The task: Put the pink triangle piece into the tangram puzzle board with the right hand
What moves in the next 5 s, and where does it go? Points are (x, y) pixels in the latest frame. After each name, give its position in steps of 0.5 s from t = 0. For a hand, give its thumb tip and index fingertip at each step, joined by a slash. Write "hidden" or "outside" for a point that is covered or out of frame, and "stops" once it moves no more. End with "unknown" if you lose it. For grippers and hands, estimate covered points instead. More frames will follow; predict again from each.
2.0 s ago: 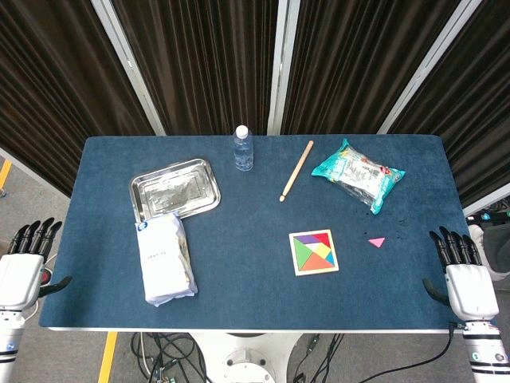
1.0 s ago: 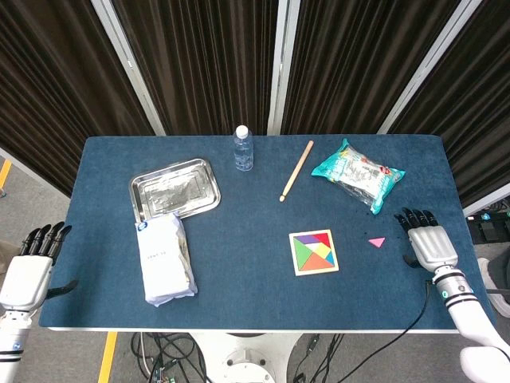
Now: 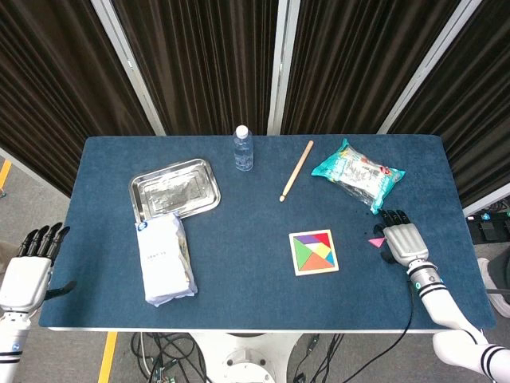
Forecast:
pink triangle piece: (377, 242) (377, 242) (377, 242) (377, 244) (371, 239) (345, 232) (323, 240) (316, 244) stops
right robot hand: (381, 253)/(375, 231) (380, 251)/(375, 236) (379, 249)/(375, 237) (379, 249)/(376, 239) (373, 245)/(369, 234) (348, 237)/(343, 226) (328, 244)/(321, 234) (320, 248)/(313, 237) stops

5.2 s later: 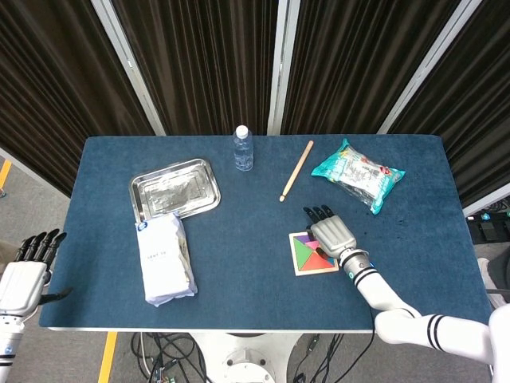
right robot hand: (316, 249)/(311, 239) (316, 248)/(310, 238) (318, 249)/(311, 239) (319, 248)/(310, 233) (320, 240)/(309, 218) (318, 241)/(301, 203) (316, 239)/(301, 201) (317, 241)/(301, 203) (320, 244)/(303, 205) (320, 250)/(302, 211) (317, 250)/(299, 212)

